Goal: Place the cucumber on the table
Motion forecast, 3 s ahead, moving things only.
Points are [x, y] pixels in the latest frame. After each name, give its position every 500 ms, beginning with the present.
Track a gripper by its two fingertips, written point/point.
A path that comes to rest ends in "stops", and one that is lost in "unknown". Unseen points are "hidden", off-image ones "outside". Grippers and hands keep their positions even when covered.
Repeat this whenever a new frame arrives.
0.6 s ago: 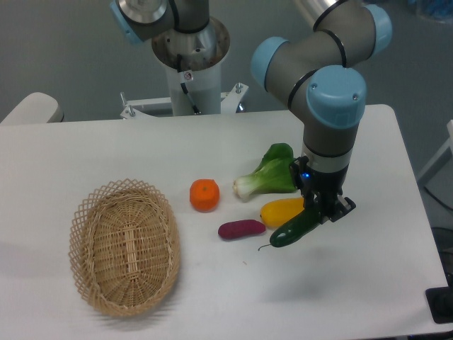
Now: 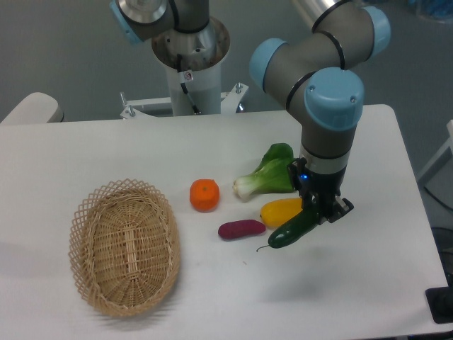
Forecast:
dark green cucumber: [299, 226] [284, 251] [268, 275] [259, 290] [261, 292] [265, 293] [268, 293]
gripper: [319, 216]/[311, 208] [300, 237]/[291, 229] [276, 272]/[268, 265] [276, 283]/[269, 276] [276, 284]/[268, 275] [292, 291]/[261, 266] [311, 282]/[274, 257]

